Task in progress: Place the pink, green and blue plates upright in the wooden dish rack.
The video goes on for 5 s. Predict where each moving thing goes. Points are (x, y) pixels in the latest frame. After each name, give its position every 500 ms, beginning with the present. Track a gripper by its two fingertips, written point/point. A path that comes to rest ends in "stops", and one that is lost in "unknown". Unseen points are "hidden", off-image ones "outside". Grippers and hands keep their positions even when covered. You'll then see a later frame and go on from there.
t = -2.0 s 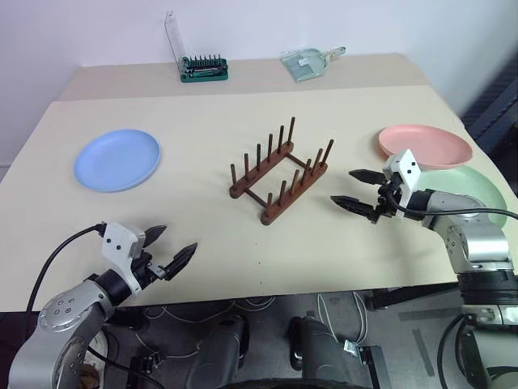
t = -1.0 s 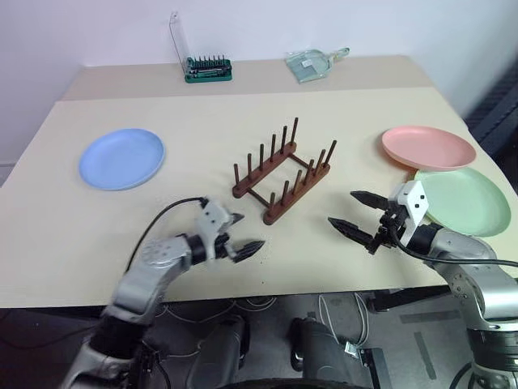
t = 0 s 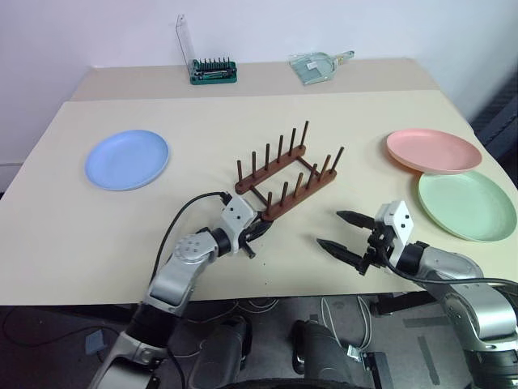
wooden dish rack: (287, 177) (300, 207) (297, 207) (299, 201) (292, 177) (291, 174) stops
pink plate: (434, 151) (432, 150) (427, 148) (428, 149) (422, 148) (419, 147) (421, 146) (422, 145) (408, 101) (390, 47) (360, 89)
green plate: (467, 205) (465, 203) (461, 200) (461, 201) (455, 199) (453, 197) stops
blue plate: (127, 160) (126, 160) (121, 162) (125, 161) (120, 164) (117, 165) stops
left gripper: (261, 211)/(273, 221) (258, 228)/(265, 259) (244, 263)/(246, 272) (265, 239)/(270, 249) (249, 204)/(256, 211) (248, 204)/(254, 211) (257, 217)/(263, 225) (270, 233)/(274, 242) (265, 230)/(270, 239) (261, 222)/(265, 232) (265, 210)/(270, 219)
right gripper: (336, 212)/(316, 240) (349, 222)/(330, 248) (365, 246)/(360, 253) (339, 229)/(335, 233) (334, 204)/(330, 211) (334, 200)/(330, 206) (363, 178)/(359, 187) (398, 152)/(394, 165) (395, 108)/(389, 115) (392, 53)/(381, 59) (380, 66)/(373, 67)

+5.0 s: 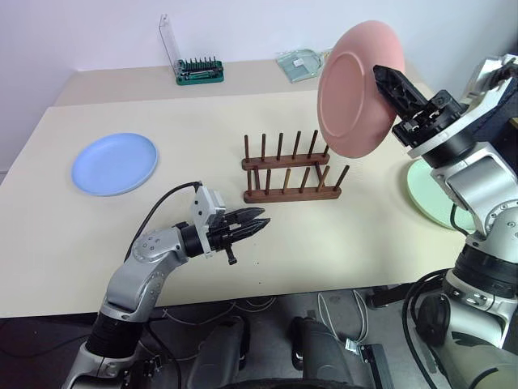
pink plate: (360, 89) (352, 118) (340, 140) stops
green plate: (455, 194) (455, 194) (455, 194) (453, 193) (456, 194) (474, 135) (361, 26) (320, 95) (315, 118) (308, 132) (302, 137)
left gripper: (265, 210)/(270, 219) (267, 207)/(273, 217) (267, 211)/(272, 220) (271, 216)/(277, 227) (275, 218)/(281, 228) (276, 216)/(282, 227) (278, 216)/(283, 225) (275, 216)/(281, 227) (267, 214)/(273, 224) (249, 198)/(258, 208) (228, 182)/(243, 193)
right gripper: (380, 66)/(373, 67) (367, 91)/(361, 92) (368, 88)/(359, 89) (458, 152)/(418, 167) (434, 191)/(422, 201) (444, 145)/(439, 149) (388, 9)/(376, 11) (338, 80)/(331, 81) (329, 101)/(322, 102) (324, 101)/(312, 107) (331, 74)/(308, 95)

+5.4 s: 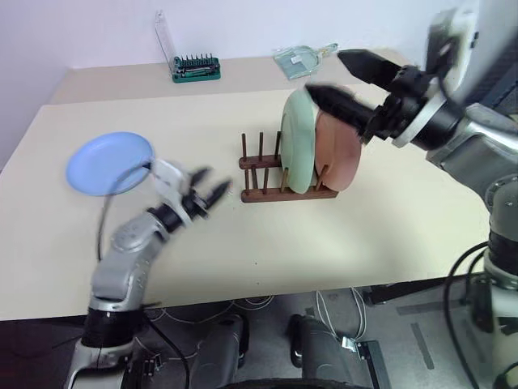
wooden dish rack: (288, 172) (293, 171) (292, 171) (289, 171) (287, 171) (287, 171) (287, 171) (282, 171) (278, 171) stops
pink plate: (338, 139) (343, 140) (343, 140) (339, 138) (337, 138) (337, 138) (337, 138) (332, 137) (326, 136) stops
green plate: (298, 141) (304, 141) (304, 141) (299, 140) (296, 140) (296, 140) (296, 140) (292, 140) (287, 139) stops
blue plate: (110, 164) (114, 159) (142, 132) (185, 90) (225, 68) (234, 62) (235, 59) (227, 26) (218, 53) (229, 97) (238, 121)
left gripper: (210, 169)/(231, 181) (88, 165)/(112, 163) (104, 146)/(110, 145) (137, 90)/(136, 92) (172, 59)/(166, 61) (178, 49)/(172, 51) (177, 39)/(166, 42) (35, 48)/(61, 37) (128, 152)/(153, 158) (165, 182)/(187, 193) (175, 188)/(196, 200)
right gripper: (338, 53)/(305, 86) (278, 97)/(257, 149) (265, 98)/(249, 152) (257, 94)/(246, 149) (247, 99)/(241, 149) (237, 124)/(238, 150) (235, 127)/(238, 138) (221, 96)/(220, 104) (221, 82)/(212, 86) (231, 85)/(224, 87) (239, 96)/(233, 97)

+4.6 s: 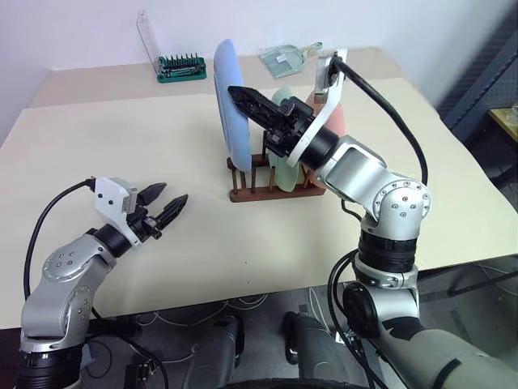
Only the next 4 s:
pink plate: (324, 136) (324, 136) (324, 136) (331, 136) (337, 136) (336, 136) (332, 137) stops
green plate: (284, 139) (285, 139) (297, 140) (304, 141) (311, 142) (310, 142) (297, 140) (291, 140) (289, 141)
blue plate: (232, 105) (240, 125) (240, 143) (244, 143) stops
left gripper: (167, 183)/(189, 194) (177, 190)/(197, 202) (180, 191)/(200, 203) (182, 192)/(202, 205) (235, 214)/(249, 237) (240, 216)/(253, 238) (239, 216)/(253, 237) (212, 216)/(228, 234) (151, 218)/(170, 229)
right gripper: (234, 87)/(227, 88) (240, 98)/(234, 100) (236, 86)/(227, 88) (244, 72)/(235, 75) (351, 135)/(349, 139) (335, 153)/(333, 158) (315, 145)/(313, 149) (330, 152)/(328, 156) (386, 182)/(384, 186)

